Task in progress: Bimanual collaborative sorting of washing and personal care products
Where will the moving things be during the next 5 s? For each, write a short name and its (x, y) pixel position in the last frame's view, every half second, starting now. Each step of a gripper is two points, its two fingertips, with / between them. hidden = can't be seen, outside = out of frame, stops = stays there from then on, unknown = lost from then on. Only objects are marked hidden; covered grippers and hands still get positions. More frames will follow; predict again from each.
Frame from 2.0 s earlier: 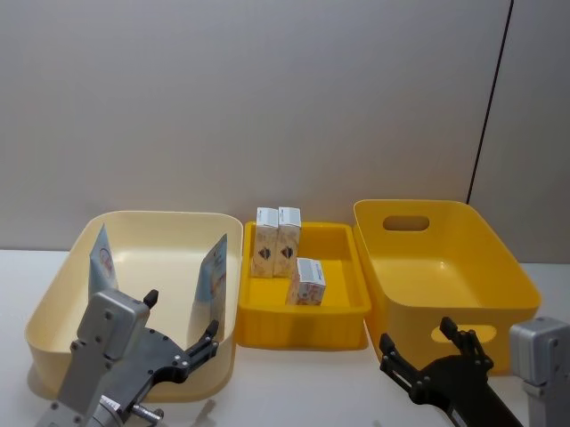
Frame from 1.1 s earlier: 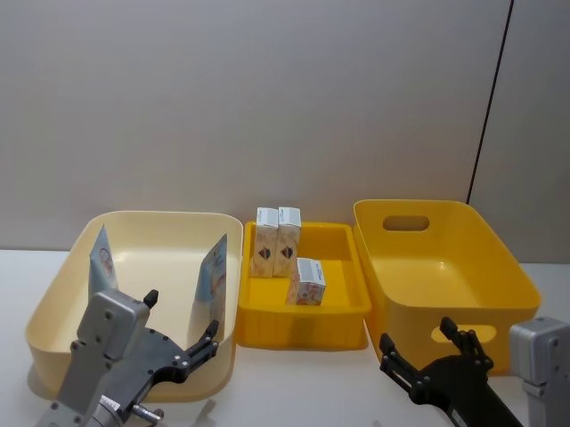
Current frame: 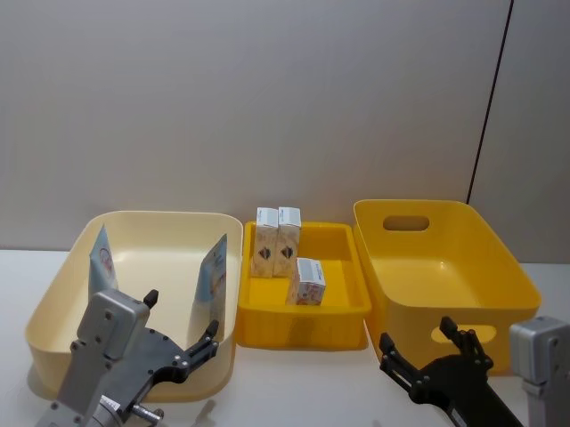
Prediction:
small white and orange carton: (305, 286) (305, 286) (305, 286) (305, 286) (305, 286) (305, 286) (305, 286) (306, 286) (307, 286) (309, 286) (309, 274)
robot's right gripper: (383, 335)/(443, 318) (374, 302)/(431, 290) (330, 278)/(383, 266) (300, 253)/(352, 245) (294, 238)/(346, 232) (293, 255)/(345, 250) (292, 270)/(342, 264) (283, 278)/(333, 272) (286, 282)/(335, 276) (297, 281)/(328, 277) (302, 280)/(323, 277)

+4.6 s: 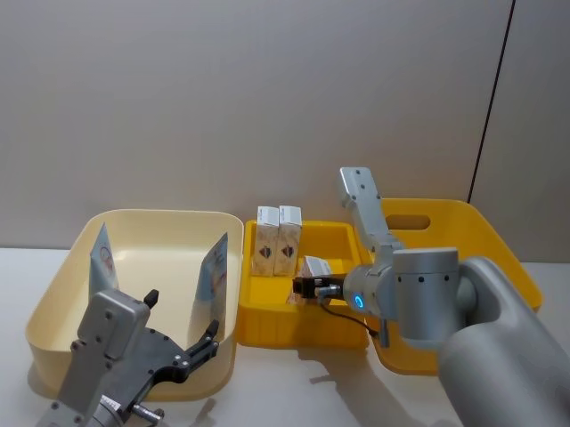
small white and orange carton: (309, 286) (309, 271) (309, 256) (337, 196) (408, 178) (468, 222) (479, 308) (471, 306) (484, 311) stops
robot's left gripper: (155, 291)/(212, 321) (155, 291)/(212, 321) (155, 291)/(212, 321) (155, 291)/(212, 321) (155, 291)/(212, 321) (155, 291)/(212, 321) (155, 291)/(212, 321) (154, 288)/(211, 318) (148, 265)/(205, 295) (144, 279)/(198, 305) (149, 278)/(202, 303)
robot's right gripper: (299, 281)/(326, 277) (303, 278)/(323, 275) (303, 235)/(325, 234) (335, 175)/(358, 176) (409, 155)/(434, 156) (463, 187)/(492, 188) (466, 199)/(521, 199) (468, 202)/(528, 203) stops

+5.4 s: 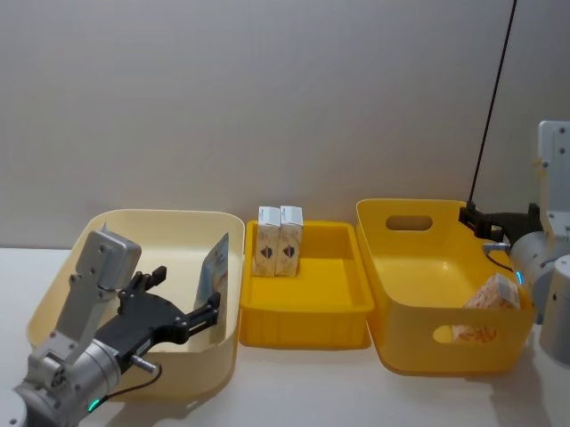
blue and white tube: (209, 291) (209, 291) (209, 291) (209, 291) (211, 290) (212, 290) (211, 285) (210, 256) (211, 203) (213, 142) (216, 112)
robot's left gripper: (163, 268)/(214, 295) (176, 262)/(226, 288) (185, 256)/(234, 284) (195, 258)/(229, 278) (206, 265)/(218, 272) (207, 266)/(216, 271) (206, 265)/(216, 270) (205, 230)/(215, 236) (205, 166)/(216, 172) (197, 99)/(210, 105) (199, 84)/(212, 90)
robot's right gripper: (469, 203)/(530, 204) (469, 203)/(530, 204) (469, 203)/(530, 204) (469, 203)/(530, 204) (469, 203)/(530, 204) (469, 203)/(530, 204) (469, 203)/(530, 204) (469, 203)/(530, 204) (466, 191)/(526, 188) (440, 172)/(498, 160) (409, 179)/(462, 158)

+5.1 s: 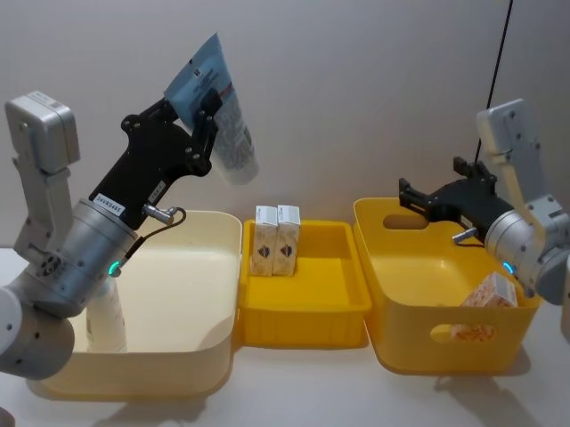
blue and white tube: (216, 110) (219, 115) (224, 130) (228, 143) (232, 156) (230, 161) (232, 165) (246, 173) (253, 179) stops
robot's left gripper: (200, 83)/(213, 89) (201, 88)/(214, 93) (207, 104)/(219, 110) (216, 117)/(228, 123) (218, 127)/(230, 132) (214, 132)/(226, 137) (218, 137)/(229, 142) (232, 144)/(244, 149) (240, 150)/(252, 155) stops
robot's right gripper: (402, 182)/(455, 160) (374, 202)/(421, 173) (339, 221)/(380, 186) (300, 252)/(333, 209) (263, 273)/(290, 225) (269, 259)/(299, 213) (266, 251)/(298, 207) (255, 241)/(289, 198) (240, 232)/(275, 190) (233, 222)/(262, 187) (233, 217)/(256, 189)

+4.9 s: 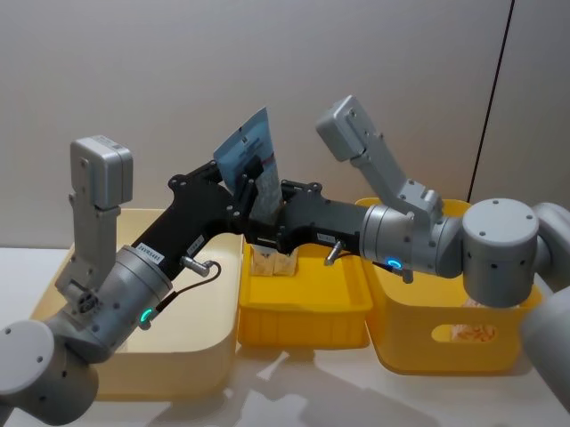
blue and white tube: (255, 181) (255, 181) (255, 181) (255, 180) (266, 173) (301, 153) (366, 134) (423, 138) (447, 168) (445, 208) (443, 248)
robot's left gripper: (243, 151)/(255, 157) (244, 152)/(255, 157) (244, 152)/(255, 157) (243, 151)/(257, 158) (231, 143)/(272, 162) (223, 140)/(280, 167) stops
robot's right gripper: (233, 217)/(256, 189) (234, 215)/(254, 190) (234, 213)/(253, 190) (234, 213)/(253, 190) (238, 209)/(257, 186) (281, 184)/(302, 165) (344, 159)/(368, 144) (410, 158)/(437, 147) (422, 189)/(447, 181) (401, 209)/(443, 198) (396, 215)/(441, 203)

